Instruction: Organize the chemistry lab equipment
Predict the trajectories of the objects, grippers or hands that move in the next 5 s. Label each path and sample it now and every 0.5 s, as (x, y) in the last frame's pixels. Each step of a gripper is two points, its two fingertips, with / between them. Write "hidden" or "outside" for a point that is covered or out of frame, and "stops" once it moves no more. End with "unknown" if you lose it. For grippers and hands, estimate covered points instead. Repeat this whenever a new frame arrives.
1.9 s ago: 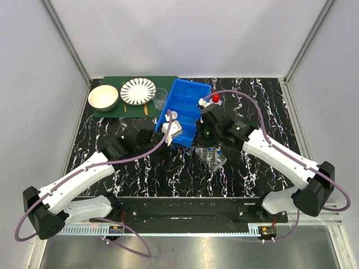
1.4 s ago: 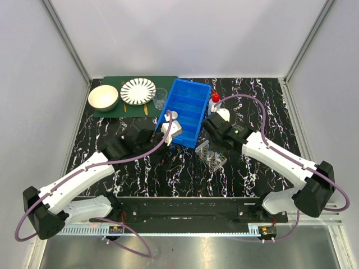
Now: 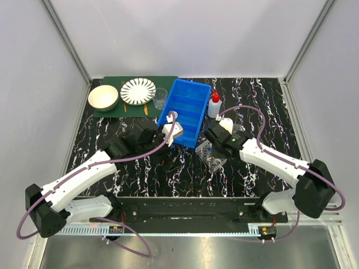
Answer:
right gripper: (214, 154)/(210, 150) (214, 154)/(210, 150) (213, 153)/(210, 150) (213, 153)/(210, 150) (212, 153)/(209, 150) (212, 153)/(209, 150) (212, 153)/(209, 150) (212, 154)/(209, 151) (214, 156)/(207, 150) (218, 154)/(212, 142) (223, 153)/(223, 137)

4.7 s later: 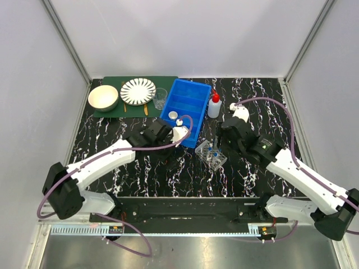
blue-capped test tube: hidden hidden (167, 149) (167, 149) (167, 149) (169, 150) (172, 147) (174, 149) (172, 154) stops
left gripper: (171, 167)/(182, 151) (167, 161)/(180, 146) (167, 154)/(181, 142) (167, 154)/(180, 142) (167, 152)/(176, 145) (168, 151)/(171, 147) (169, 150)/(171, 146) (171, 153)/(172, 149) (170, 157)/(172, 154) stops
right gripper: (220, 151)/(217, 136) (227, 156)/(228, 138) (229, 161)/(231, 141) (228, 161)/(230, 141) (229, 161)/(230, 141) (229, 161)/(230, 142) (221, 159)/(222, 140) (198, 158)/(197, 139) (180, 156)/(179, 139) (178, 153)/(177, 141) (177, 150)/(176, 145)

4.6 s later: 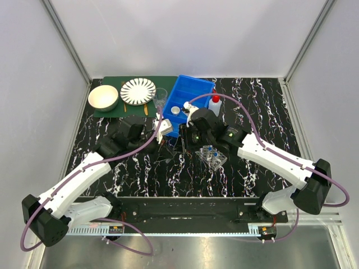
blue-capped test tube: (172, 155) (173, 155) (178, 150) (195, 148) (204, 146) (202, 144) (202, 143) (202, 143) (202, 144) stops
left gripper: (171, 159)/(172, 155) (170, 159)/(173, 154) (162, 167)/(170, 148) stops
right gripper: (177, 152)/(177, 141) (177, 150)/(176, 146) (180, 148)/(179, 145) (197, 149)/(195, 146) (207, 148)/(203, 145) (204, 146)/(201, 143) (203, 145)/(200, 142) (203, 146)/(200, 143) (204, 146)/(200, 144) stops

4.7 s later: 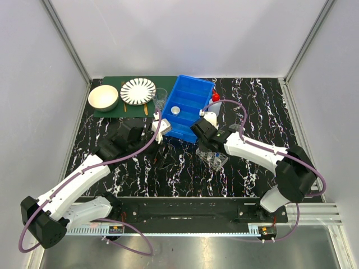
right gripper: (204, 148)/(201, 145) (204, 149)/(201, 146) (205, 149)/(201, 146) (205, 150)/(201, 147) (204, 150)/(201, 147) (205, 150)/(201, 147) (205, 151)/(201, 147) (208, 151)/(201, 145) (217, 155)/(207, 146) (221, 158)/(210, 148) (220, 154)/(210, 144)

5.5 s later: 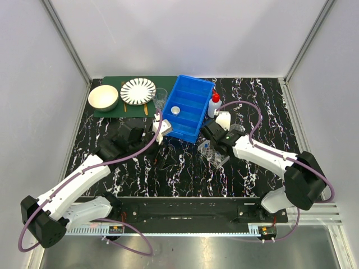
right gripper: (219, 153)/(209, 143) (220, 153)/(211, 143) (228, 159)/(219, 147) (229, 166)/(222, 154) (223, 165)/(216, 152) (219, 163)/(214, 152) (218, 162)/(214, 153) (217, 162)/(214, 154) stops

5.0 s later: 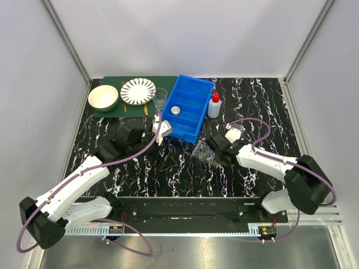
clear test tube rack: (208, 154) (212, 155) (214, 155) (216, 155) (221, 154) (223, 152) (228, 158) (235, 161) (242, 161) (248, 155) (252, 146)
blue-capped test tube: (201, 151) (204, 152) (206, 152) (208, 151) (211, 149) (213, 148) (220, 152) (225, 154) hidden hidden hidden
right gripper: (215, 160)/(214, 155) (220, 161)/(218, 156) (222, 161)/(220, 156) (225, 161)/(223, 156) (228, 159)/(226, 154) (230, 159)/(229, 153) (235, 164)/(234, 159) (240, 167)/(239, 162) (243, 165)/(242, 160) (248, 158)/(247, 153) (251, 148)/(251, 142)

